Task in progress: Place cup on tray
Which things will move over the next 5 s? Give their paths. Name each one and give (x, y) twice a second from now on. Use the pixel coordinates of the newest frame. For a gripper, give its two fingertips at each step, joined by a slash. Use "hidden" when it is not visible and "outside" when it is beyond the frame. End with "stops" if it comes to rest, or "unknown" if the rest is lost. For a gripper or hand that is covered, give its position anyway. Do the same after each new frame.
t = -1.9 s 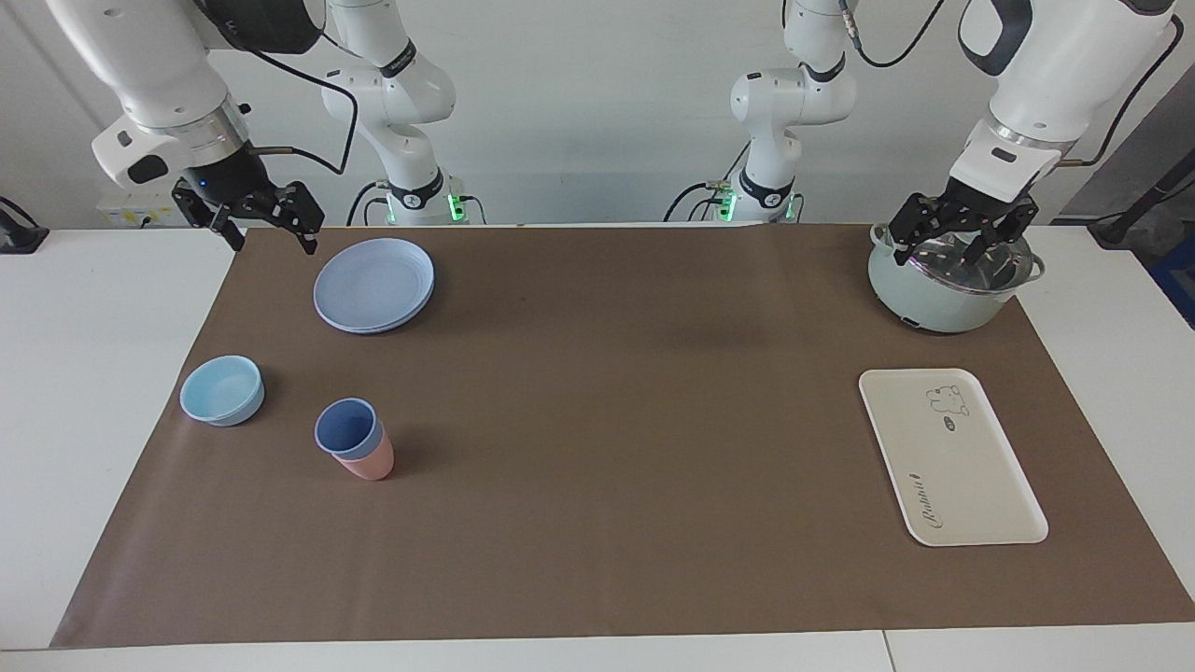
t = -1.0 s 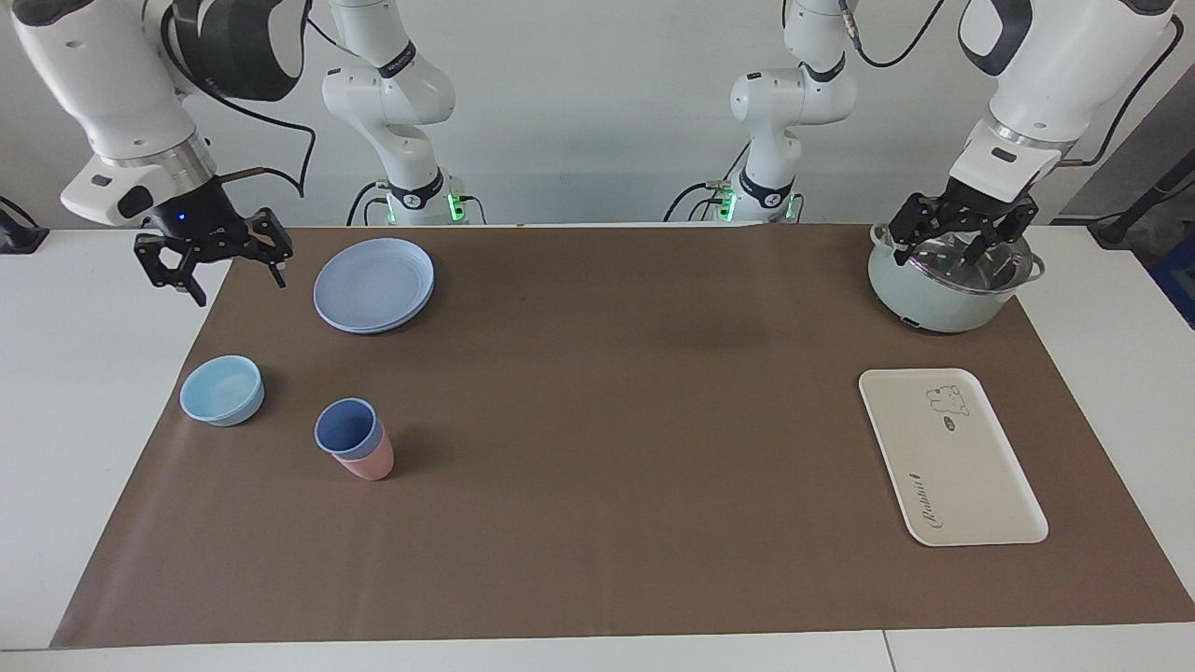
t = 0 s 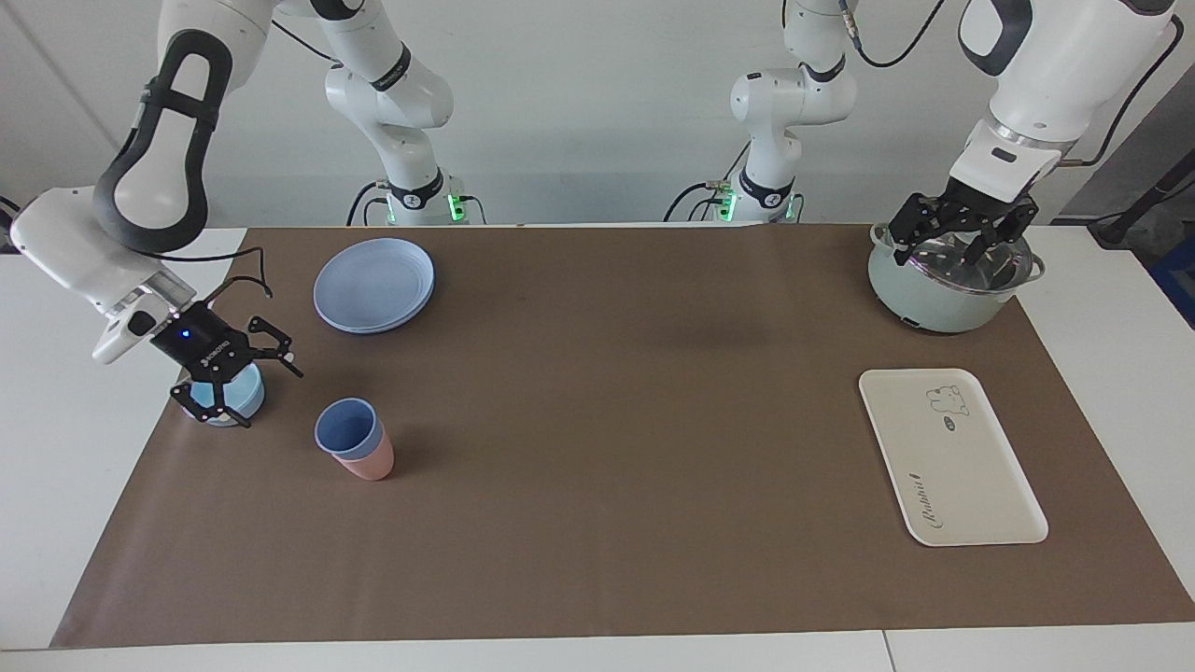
blue cup: (355, 435) (355, 435) (355, 435) (355, 438) (356, 439) (360, 435) (360, 435) (358, 437) (361, 424) (387, 404) (425, 384)
pink cup: (362, 448) (362, 448) (363, 448) (365, 449) (367, 449) (368, 448) (367, 448) (368, 450) (371, 434) (393, 407) (426, 381)
robot's right gripper: (252, 425)/(300, 380) (284, 462)/(326, 416) (307, 466)/(348, 419) (325, 469)/(365, 422) (341, 472)/(381, 425) (351, 472)/(390, 426) (356, 474)/(396, 430) (352, 479)/(390, 441) (366, 463)/(410, 425) (367, 437)/(415, 403) (409, 408)/(461, 381)

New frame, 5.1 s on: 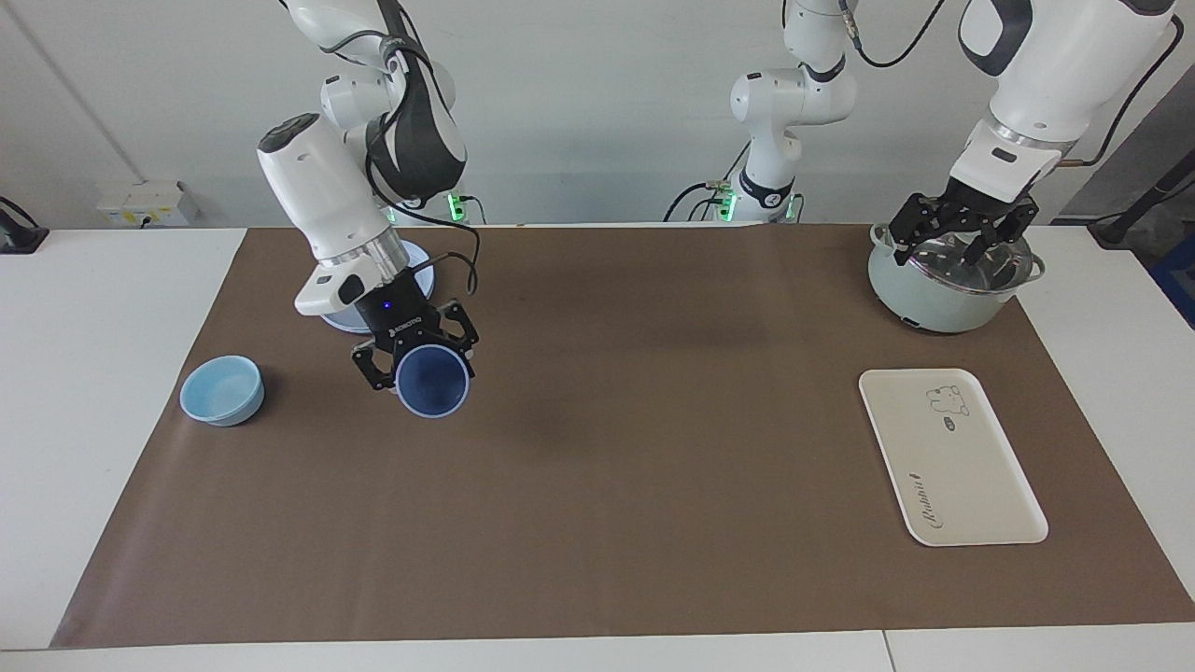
blue cup: (431, 381) (490, 364) (535, 349) (562, 339) (575, 336) (581, 336) (581, 336) (581, 337) (579, 338) (584, 339) (669, 369)
pink cup: (431, 377) (488, 360) (530, 346) (555, 338) (565, 335) stops
robot's left gripper: (904, 259)/(969, 258) (904, 259)/(969, 258) (904, 259)/(969, 258) (902, 259)/(968, 258) (884, 259)/(947, 262) (778, 299)/(831, 298) (636, 351)/(673, 346) (595, 356)/(627, 351) (593, 344)/(610, 342) (604, 342)/(607, 341) (687, 368)/(690, 368)
robot's right gripper: (417, 404)/(468, 378) (471, 381)/(523, 364) (510, 365)/(561, 351) (537, 354)/(584, 343) stops

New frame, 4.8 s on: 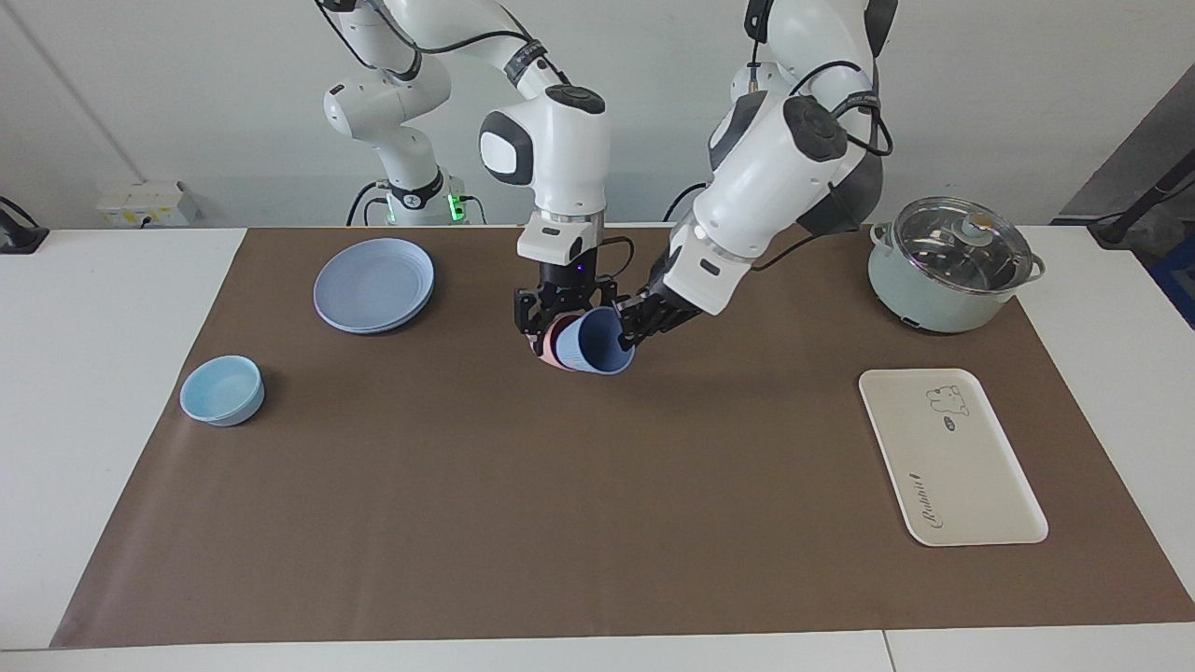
blue cup: (596, 342) (782, 409) (959, 421) (991, 438) (995, 451) stops
pink cup: (568, 340) (563, 344) (477, 378) (411, 406) (374, 433) (357, 453) stops
robot's left gripper: (625, 345)/(627, 345) (824, 406)/(826, 406) (1000, 416)/(1002, 415) (1033, 433)/(1036, 433) (1048, 444)/(1051, 443) (1027, 454)/(1030, 453) (1009, 453)/(1049, 446) (972, 409)/(1035, 406) (879, 381)/(943, 377) (875, 301)/(942, 297) (876, 273)/(941, 268)
robot's right gripper: (540, 354)/(587, 345) (536, 359)/(584, 350) (451, 397)/(507, 381) (378, 432)/(430, 399) (341, 466)/(387, 430) (347, 484)/(390, 447) (353, 480)/(393, 444) (347, 478)/(395, 437) (335, 464)/(388, 423) (348, 445)/(406, 409) (328, 428)/(390, 391)

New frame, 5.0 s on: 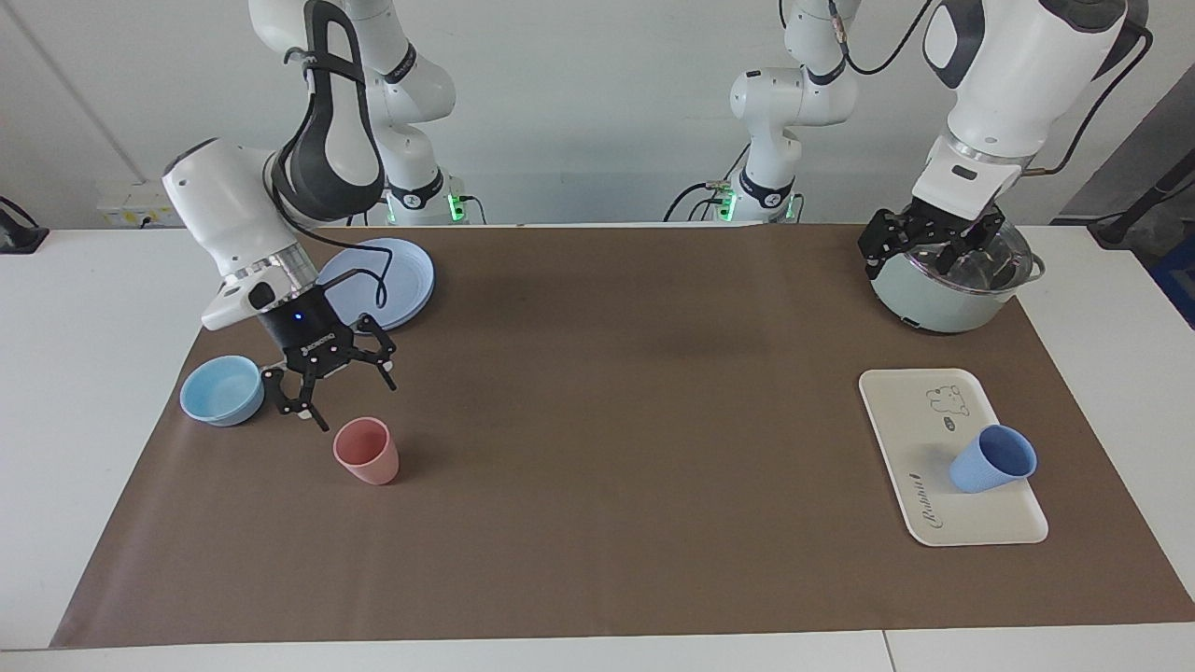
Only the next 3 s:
robot's right gripper: (328, 428)/(390, 391) (303, 368)/(371, 345) (282, 290)/(345, 293) (265, 255)/(330, 260) (242, 253)/(305, 261) (244, 243)/(309, 249) (252, 243)/(318, 249)

